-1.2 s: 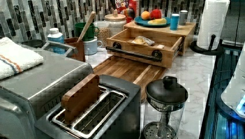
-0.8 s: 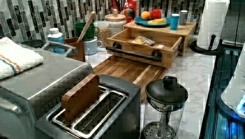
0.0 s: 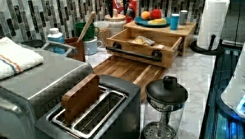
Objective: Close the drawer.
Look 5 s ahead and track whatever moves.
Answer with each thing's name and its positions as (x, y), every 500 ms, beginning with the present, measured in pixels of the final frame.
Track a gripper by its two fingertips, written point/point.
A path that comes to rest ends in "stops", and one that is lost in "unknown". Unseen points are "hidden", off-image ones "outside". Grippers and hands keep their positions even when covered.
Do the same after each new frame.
wooden drawer with black handle: (144, 47) (144, 47) (144, 47) (144, 47) (144, 47) (144, 47) (145, 46) (150, 42) (155, 38) (157, 37) (157, 36)
black robot gripper: (111, 17)/(125, 15) (114, 32)/(126, 28) (114, 46)/(120, 42) (115, 53)/(116, 51) (121, 58)/(122, 57) (128, 64)/(129, 62) (134, 66)/(135, 65) (139, 60)/(141, 58) (145, 54)/(146, 53) (147, 51)/(148, 50) (146, 50)/(148, 49)

